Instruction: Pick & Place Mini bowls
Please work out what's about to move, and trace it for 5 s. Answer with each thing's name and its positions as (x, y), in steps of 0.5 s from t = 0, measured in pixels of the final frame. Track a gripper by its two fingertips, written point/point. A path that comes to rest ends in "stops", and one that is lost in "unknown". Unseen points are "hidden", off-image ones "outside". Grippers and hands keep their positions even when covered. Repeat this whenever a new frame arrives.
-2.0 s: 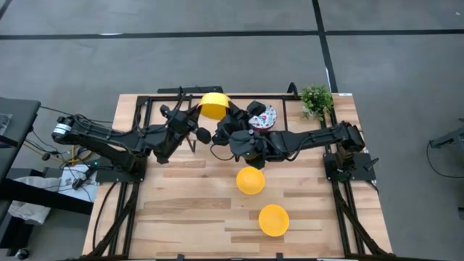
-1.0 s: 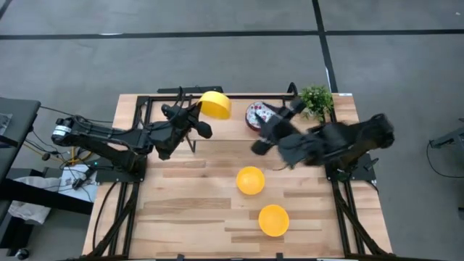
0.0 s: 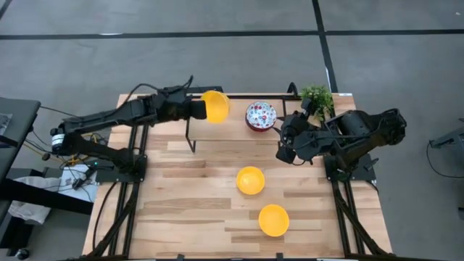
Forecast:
yellow mini bowl: (215, 106) (214, 107) (216, 110) (215, 110) (217, 112) (219, 114) stops
robot's left gripper: (205, 107)/(205, 107) (202, 105)/(202, 105) (203, 111)/(203, 111) (203, 114)/(203, 114) (206, 115)/(206, 115) (206, 115)/(206, 115) (206, 117)/(206, 117) (205, 117)/(207, 117) (202, 115)/(206, 114) (216, 134)/(220, 136) (223, 159)/(227, 163)
robot's right gripper: (274, 127)/(278, 119) (277, 127)/(280, 120) (285, 141)/(285, 135) (288, 139)/(288, 134) (286, 140)/(287, 135) stops

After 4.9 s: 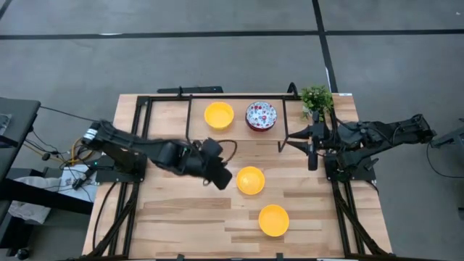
yellow mini bowl: (273, 220) (273, 220) (273, 220) (273, 220) (273, 220) (273, 220) (272, 219) (268, 215) (259, 196) (243, 153) (227, 111)
robot's left gripper: (224, 160)/(227, 163) (210, 157)/(213, 161) (198, 152)/(201, 156) (198, 153)/(200, 157) (198, 153)/(200, 157) (198, 153)/(200, 157) (198, 156)/(200, 160) (199, 159)/(201, 162) (201, 161)/(203, 165) (205, 142)/(209, 150) (203, 123)/(208, 130)
robot's right gripper: (287, 142)/(287, 137) (285, 185)/(283, 180) (287, 213)/(287, 209) (289, 212)/(291, 208) (284, 213)/(288, 207) (282, 213)/(286, 208) (284, 214)/(286, 210) (283, 214)/(283, 214) (263, 177)/(263, 177) (252, 125)/(252, 125) (243, 104)/(243, 104)

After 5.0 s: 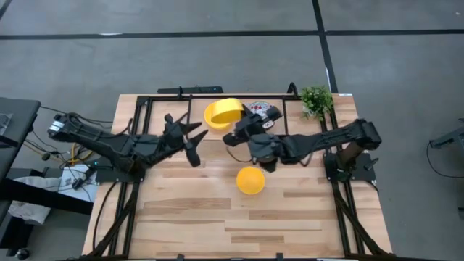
yellow mini bowl: (227, 111) (219, 104) (217, 103) (217, 102) (217, 101) (220, 109) (214, 102) (216, 105) (218, 110) (210, 103) (209, 98)
robot's left gripper: (203, 123)/(208, 130) (201, 110)/(207, 116) (206, 104)/(212, 110) (207, 104)/(210, 107) (206, 102)/(207, 103) (209, 105)/(209, 105) (203, 96)/(203, 96) (206, 100)/(206, 100) (212, 115)/(212, 115) (198, 106)/(198, 106) (208, 103)/(208, 103)
robot's right gripper: (243, 104)/(243, 104) (235, 97)/(235, 97) (232, 97)/(232, 97) (233, 97)/(233, 97) (232, 97)/(233, 97) (230, 104)/(236, 100) (232, 118)/(239, 112) (242, 116)/(246, 112) (264, 128)/(266, 123) (276, 138)/(278, 133) (286, 146)/(286, 141)

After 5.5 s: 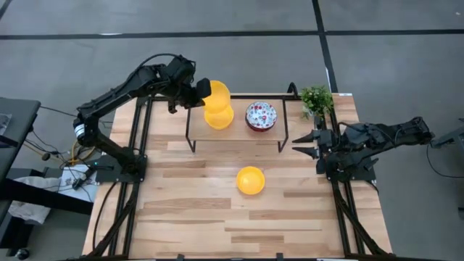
yellow mini bowl: (215, 96) (218, 103) (216, 107) (217, 107) (218, 108) stops
robot's left gripper: (205, 105)/(205, 105) (208, 111)/(208, 111) (203, 115)/(203, 115) (206, 114)/(206, 114) (206, 116)/(206, 116) (207, 117)/(207, 117) (207, 117)/(207, 117) (205, 118)/(208, 117) (199, 108)/(203, 106) (209, 104)/(210, 104) (205, 106)/(206, 106)

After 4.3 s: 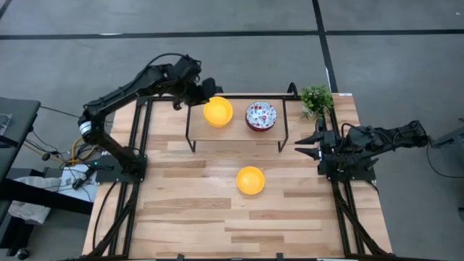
robot's left gripper: (207, 102)/(209, 101) (206, 107)/(207, 106) (209, 103)/(209, 103) (211, 106)/(211, 106) (211, 103)/(212, 103) (210, 108)/(210, 108) (215, 98)/(215, 98) (228, 151)/(228, 151) (235, 169)/(235, 170) (213, 182)/(213, 182) (201, 174)/(201, 174)
robot's right gripper: (294, 149)/(294, 144) (294, 149)/(294, 144) (294, 149)/(294, 144) (294, 149)/(294, 144) (294, 148)/(294, 143) (294, 148)/(294, 143) (294, 148)/(294, 143) (294, 147)/(294, 142) (294, 147)/(294, 142) (288, 162)/(286, 157) (272, 181)/(272, 177)

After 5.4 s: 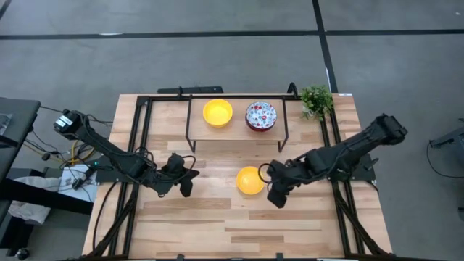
yellow mini bowl: (250, 181) (250, 181) (250, 181) (250, 181) (250, 181) (252, 183) (254, 191) (238, 161) (238, 125) (229, 116) (219, 107)
robot's left gripper: (200, 173)/(200, 173) (200, 173)/(200, 173) (199, 172)/(200, 174) (199, 171)/(201, 174) (199, 170)/(201, 173) (199, 170)/(201, 173) (200, 170)/(202, 173) (207, 165)/(208, 168) (202, 140)/(204, 145) (201, 121)/(207, 130) (201, 111)/(206, 119)
robot's right gripper: (271, 190)/(273, 187) (263, 182)/(271, 176) (263, 181)/(271, 178) (260, 177)/(267, 175) (259, 181)/(266, 178) (260, 181)/(262, 180) (260, 185)/(260, 184) (246, 149)/(246, 149) (250, 113)/(250, 113) (248, 100)/(248, 100) (230, 93)/(230, 93)

